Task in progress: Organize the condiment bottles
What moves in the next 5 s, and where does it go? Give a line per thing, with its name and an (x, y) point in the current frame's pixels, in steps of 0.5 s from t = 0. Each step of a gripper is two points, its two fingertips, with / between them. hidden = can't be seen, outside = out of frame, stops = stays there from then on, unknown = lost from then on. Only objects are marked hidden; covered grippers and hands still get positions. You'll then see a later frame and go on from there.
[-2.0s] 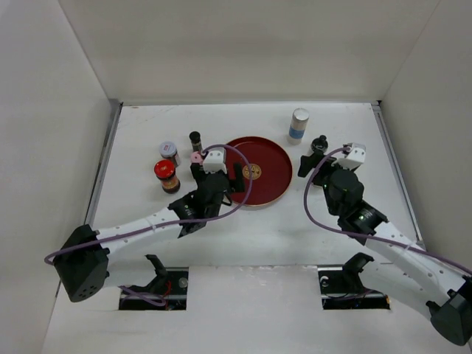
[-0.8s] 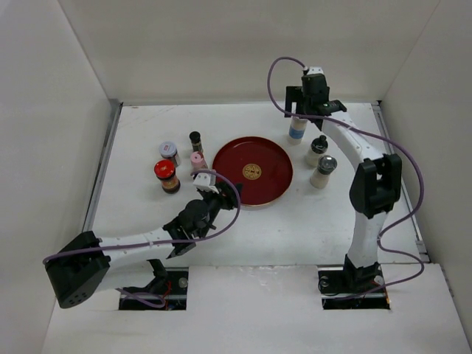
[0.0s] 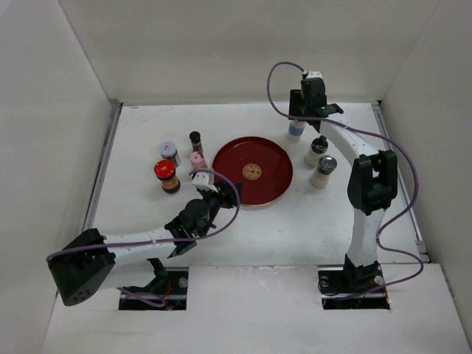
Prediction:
blue-label silver-cap bottle: (296, 125) (257, 125) (255, 137) stops
white bottle with black knob cap: (316, 151) (316, 151) (316, 151) hidden (316, 151) (316, 151) (302, 135) (275, 148) stops
robot's left gripper: (228, 180)/(241, 181) (222, 181)/(234, 181) stops
robot's right gripper: (293, 113)/(308, 113) (252, 111)/(269, 107) (248, 128)/(263, 124) (254, 126)/(277, 121) (315, 140)/(340, 143) (310, 144)/(329, 146) (301, 129)/(318, 131) (269, 143)/(285, 142) (267, 138)/(291, 137) (317, 152)/(342, 159) (317, 160)/(335, 165)

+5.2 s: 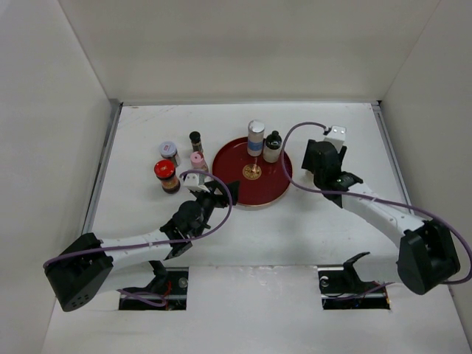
grey-top salt grinder: (315, 167) (293, 163) (277, 163) stops
robot's left gripper: (218, 179)/(238, 180) (217, 179)/(237, 179) (214, 179)/(234, 179) (190, 155)/(213, 148) (148, 170)/(172, 156) (153, 177)/(176, 166) (157, 174)/(173, 165) (157, 181)/(176, 173) (208, 148)/(229, 145) (226, 143)/(245, 143) (224, 138)/(243, 137)
robot's right gripper: (310, 156)/(329, 159) (276, 147)/(294, 148) (266, 153)/(290, 153) (284, 159)/(290, 159) (268, 176)/(290, 175) (264, 177)/(287, 174) (263, 177)/(286, 174) (265, 176)/(288, 174) (272, 173)/(295, 173) stops

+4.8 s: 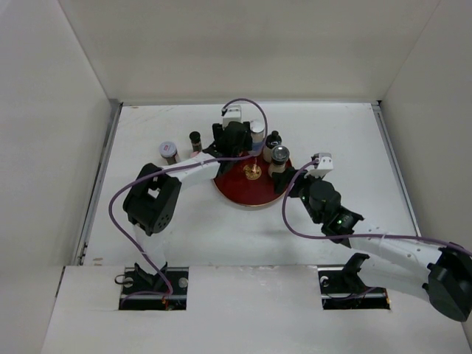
pink-cap shaker: (199, 165) (199, 165) (199, 165) hidden hidden hidden hidden hidden (254, 162) stops
robot's left gripper: (226, 139)/(244, 138) (224, 131)/(249, 130) (190, 143)/(213, 138) (188, 159)/(205, 156) (194, 156)/(207, 154) (237, 150)/(250, 150) (250, 156)/(262, 157) (235, 151)/(260, 151) (186, 131)/(209, 124) (189, 138)/(207, 133) (193, 139)/(202, 136)
robot's right gripper: (273, 172)/(296, 172) (273, 173)/(296, 172) (273, 173)/(296, 172) (272, 174)/(295, 174) (272, 174)/(295, 174) (277, 173)/(299, 173) (293, 167)/(310, 170) (292, 167)/(311, 170) (288, 170)/(309, 173) stops

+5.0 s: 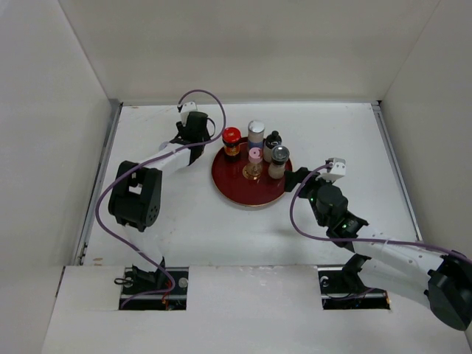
robot's left gripper: (193, 139)/(202, 136) (206, 148)/(217, 146) (222, 160)/(233, 159) (216, 158)/(238, 156) (167, 155)/(189, 146) (157, 159)/(178, 149) (161, 154)/(176, 147) (174, 165)/(192, 160) (221, 174)/(239, 175) (235, 173)/(252, 174) (233, 166)/(260, 168)

